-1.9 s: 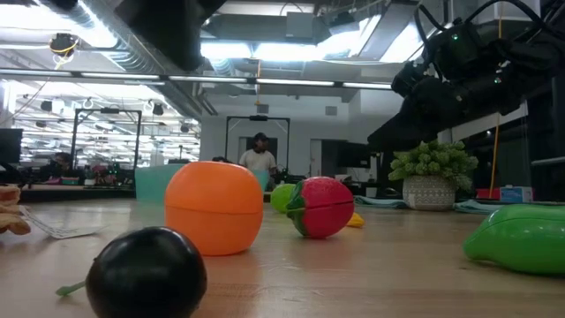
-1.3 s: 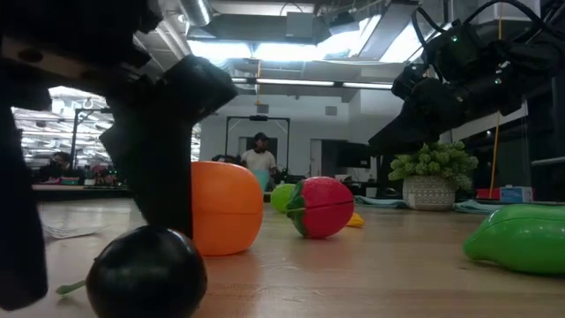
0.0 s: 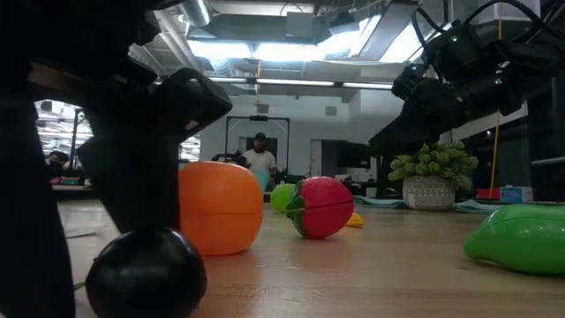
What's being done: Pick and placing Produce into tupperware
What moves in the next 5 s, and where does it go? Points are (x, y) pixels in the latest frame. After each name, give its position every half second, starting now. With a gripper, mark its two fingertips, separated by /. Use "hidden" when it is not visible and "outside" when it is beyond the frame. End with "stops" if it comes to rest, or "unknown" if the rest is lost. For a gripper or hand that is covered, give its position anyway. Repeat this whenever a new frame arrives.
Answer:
black toy cherry: (147, 276) (177, 274) (176, 219) (163, 76) (157, 9) (172, 40) (199, 87) (208, 101) (208, 101) (208, 106) (210, 117)
robot's left gripper: (168, 297)/outside (142, 314)/(135, 316) (142, 254)/(142, 254) (136, 106)/(136, 106) (137, 5)/(137, 5) (158, 48)/(158, 48) (191, 105)/(191, 105) (203, 109)/(203, 109) (202, 112)/(202, 112) (201, 116)/(201, 116) (206, 127)/(206, 127)

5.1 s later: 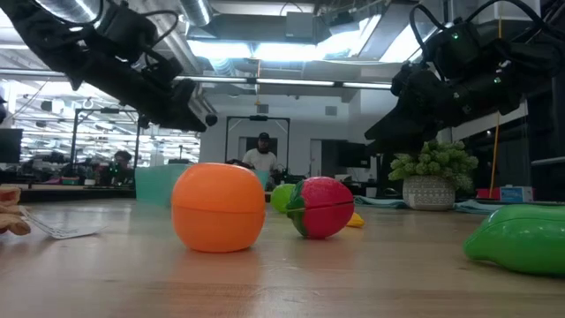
black toy cherry: (211, 119) (206, 120) (197, 131) (194, 142) (196, 152) (199, 162) hidden hidden hidden hidden hidden
robot's left gripper: (205, 129)/(205, 129) (197, 127)/(197, 127) (185, 130)/(185, 130) (179, 143)/(179, 143) (180, 143)/(180, 143) (186, 157)/(186, 157) (184, 183)/(184, 183) (185, 188)/(185, 188) (186, 188)/(188, 188) (188, 155)/(189, 154) (202, 97)/(201, 93)

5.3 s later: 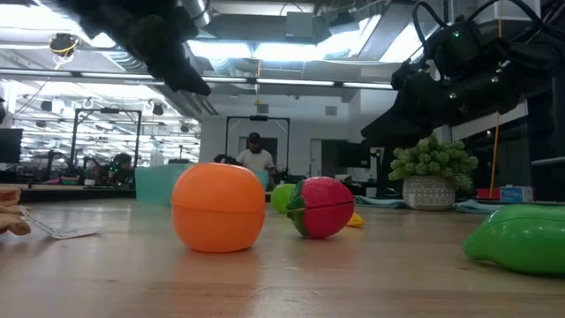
robot's left gripper: (209, 93)/(207, 90) (205, 89)/(203, 86) (185, 100)/(184, 99) stops
robot's right gripper: (362, 134)/(362, 144) (362, 132)/(361, 143) (366, 135)/(362, 145) (372, 136)/(364, 145) (364, 148)/(359, 157) (331, 181)/(328, 183) (295, 209)/(297, 207) (285, 207)/(285, 206) (283, 205)/(284, 203) (273, 212)/(275, 207) (274, 212)/(275, 209)

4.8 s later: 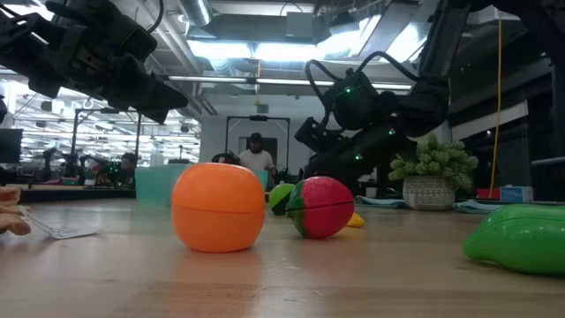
round green toy fruit: (283, 199) (282, 177) (280, 155) (281, 141) (282, 131) (282, 130) (267, 113) (258, 99) stops
robot's left gripper: (187, 102)/(183, 99) (187, 103)/(182, 99) (187, 102)/(182, 99) (188, 94)/(187, 93) (200, 96)/(189, 84) (206, 100)/(187, 79) (203, 119)/(208, 78) (206, 105)/(209, 57) (228, 121)/(240, 76) (238, 117)/(251, 73) (239, 131)/(255, 86)
robot's right gripper: (274, 213)/(275, 209) (274, 212)/(275, 209) (271, 189)/(272, 189) (270, 135)/(270, 139) (271, 138)/(271, 142) (271, 138)/(271, 141) (256, 121)/(256, 121) (246, 106)/(247, 105) stops

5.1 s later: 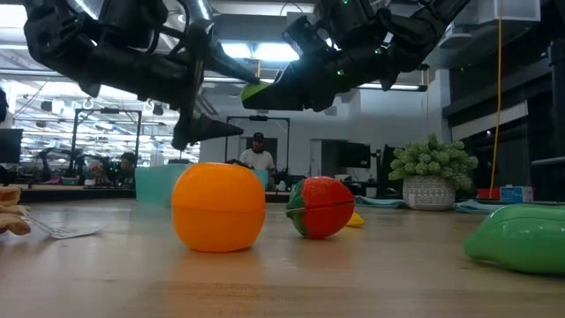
round green toy fruit: (256, 95) (255, 94) (256, 95) (257, 98) (258, 100) (257, 99) (257, 100) (256, 92) (237, 95) (212, 95) (193, 102)
robot's left gripper: (244, 130)/(259, 83) (263, 111)/(273, 60) (272, 119)/(283, 67) (272, 120)/(280, 84) (272, 117)/(278, 89) (273, 115)/(278, 90) (272, 114)/(276, 90) (269, 104)/(272, 82) (251, 104)/(253, 85) (222, 91)/(224, 78) (201, 107)/(209, 101)
robot's right gripper: (244, 102)/(244, 102) (244, 102)/(244, 101) (245, 104)/(245, 104) (246, 107)/(246, 106) (246, 109)/(247, 107) (246, 107)/(246, 106) (244, 104)/(246, 103) (260, 108)/(263, 109) (299, 93)/(299, 100) (349, 78)/(345, 91) (355, 89)/(357, 103)

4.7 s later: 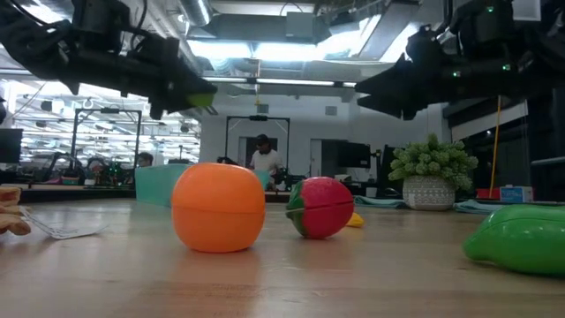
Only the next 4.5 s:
round green toy fruit: (200, 95) (190, 106) (188, 113) (181, 118) (183, 120) (183, 121) (187, 121) (209, 144) (224, 157) hidden
robot's left gripper: (211, 101)/(217, 91) (196, 111)/(205, 107) (193, 124)/(203, 122) (182, 129)/(192, 129) (184, 130)/(192, 131) (183, 131)/(192, 131) (188, 130)/(196, 130) (222, 154)/(229, 152) (235, 174)/(242, 171) (244, 183)/(251, 180)
robot's right gripper: (355, 87)/(357, 101) (356, 91)/(358, 105) (356, 93)/(358, 107) (356, 99)/(359, 114) (357, 105)/(360, 119) (358, 107)/(360, 120) stops

